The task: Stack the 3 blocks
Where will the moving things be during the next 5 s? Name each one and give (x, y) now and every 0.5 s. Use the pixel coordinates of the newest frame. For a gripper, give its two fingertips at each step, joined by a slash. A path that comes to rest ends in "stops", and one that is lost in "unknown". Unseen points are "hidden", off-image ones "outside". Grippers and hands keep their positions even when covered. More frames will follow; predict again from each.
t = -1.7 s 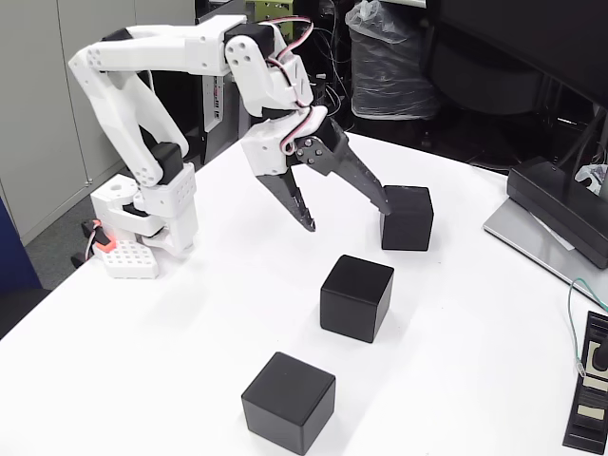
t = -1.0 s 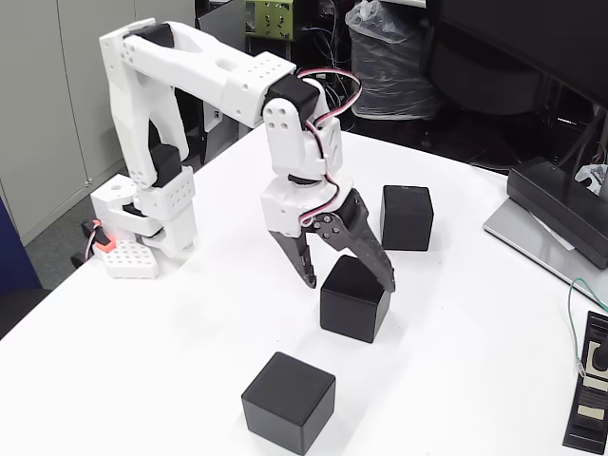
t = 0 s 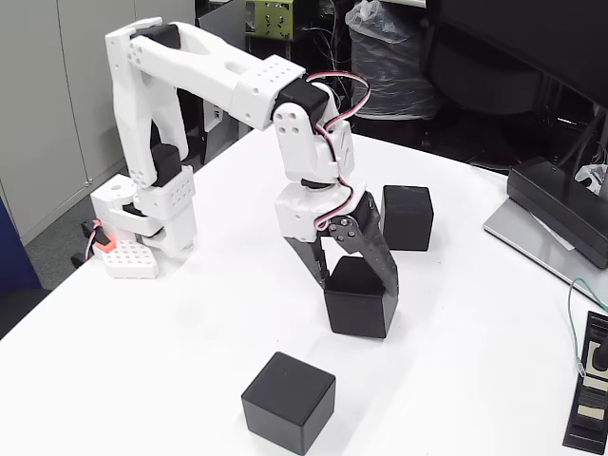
black cube block: (361, 296) (361, 296) (368, 275) (385, 215) (401, 155) (404, 164) (407, 178) stops
robot gripper: (325, 288)/(396, 295) (325, 288)/(396, 295) (332, 270)/(404, 270) (349, 215)/(418, 199) (368, 159)/(431, 134) (375, 166)/(435, 150) (378, 177)/(438, 162) (356, 201)/(420, 191) (299, 266)/(371, 270) (243, 332)/(322, 350) (242, 359)/(321, 379)

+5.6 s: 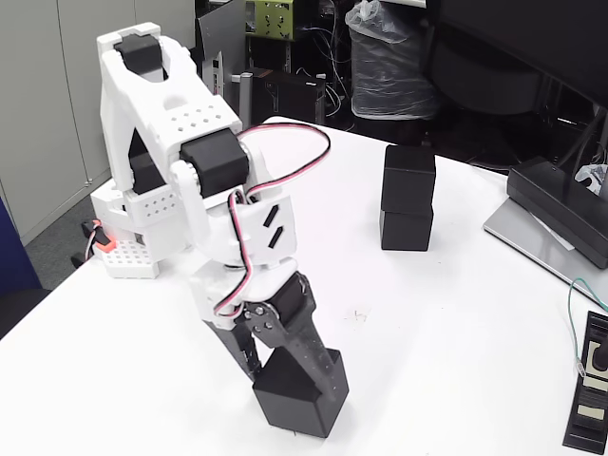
black cube block: (301, 390) (350, 291) (399, 180) (410, 106) (412, 114) (408, 126) (412, 136) (415, 139) stops
robot gripper: (257, 381)/(333, 399) (305, 284)/(385, 290) (356, 177)/(437, 162) (379, 113)/(440, 84) (382, 120)/(442, 98) (378, 130)/(439, 112) (377, 131)/(439, 112) (377, 117)/(441, 90) (352, 88)/(394, 64) (294, 63)/(298, 54) (276, 111)/(278, 103)

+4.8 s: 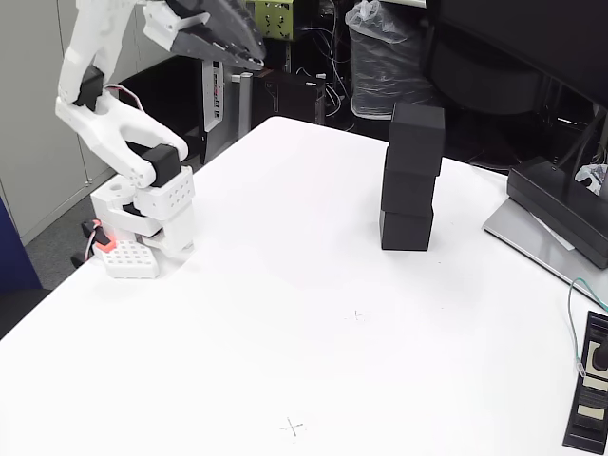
robot gripper: (262, 68)/(264, 60) (297, 175)/(299, 167) (325, 219)/(326, 211) (331, 224)/(333, 217) (328, 229)/(330, 222) stops

